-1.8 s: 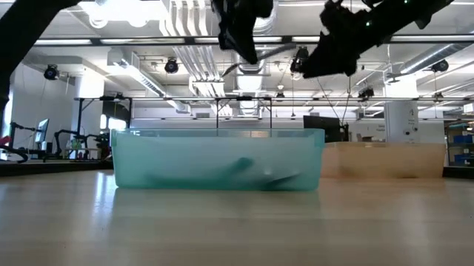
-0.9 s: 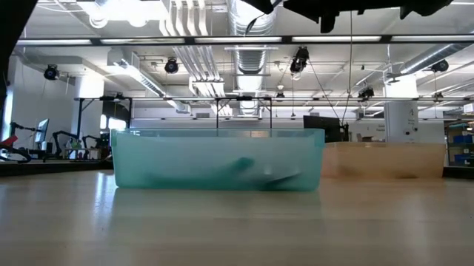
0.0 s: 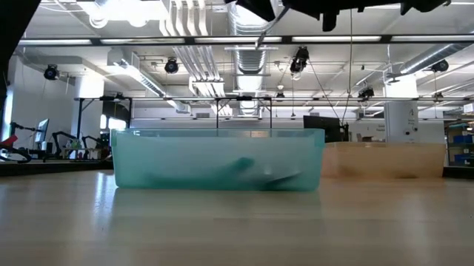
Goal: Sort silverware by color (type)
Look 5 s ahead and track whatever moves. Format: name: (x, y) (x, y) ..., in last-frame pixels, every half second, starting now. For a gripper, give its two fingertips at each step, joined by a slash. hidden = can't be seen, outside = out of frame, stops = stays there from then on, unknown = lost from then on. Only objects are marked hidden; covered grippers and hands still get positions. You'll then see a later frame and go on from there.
silver metal spoon: (273, 24) (351, 30) (397, 34) hidden hidden hidden hidden hidden hidden hidden hidden
robot's left gripper: (271, 18)/(272, 17) (243, 38)/(244, 37) (229, 54)/(231, 54) (221, 63)/(223, 63) (216, 65)/(217, 65) (212, 66)/(213, 67) (208, 67)/(209, 68) (208, 72)/(210, 73) (208, 80)/(209, 81) (207, 82)/(208, 83) (213, 81)/(214, 82)
robot's right gripper: (282, 1)/(282, 3) (298, 39)/(299, 41) outside outside outside outside outside/(401, 6) (385, 53)/(370, 67) (354, 92)/(349, 99) (347, 108)/(346, 114) (345, 113)/(348, 118)

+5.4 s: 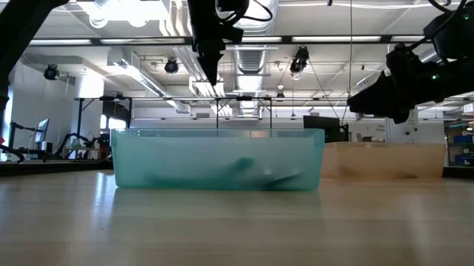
robot's left gripper: (212, 83)/(213, 84) (202, 97)/(202, 98) (196, 102)/(196, 103) (168, 109)/(170, 111) (152, 121)/(155, 121) (144, 115)/(148, 114) (145, 103)/(147, 99) (136, 107)/(137, 103) (131, 81)/(132, 76) (128, 79)/(128, 74) (128, 78)/(129, 73)
robot's right gripper: (348, 105)/(351, 110) (357, 72)/(360, 80) (366, 66)/(371, 73) (366, 71)/(371, 78) (365, 74)/(370, 80) stops

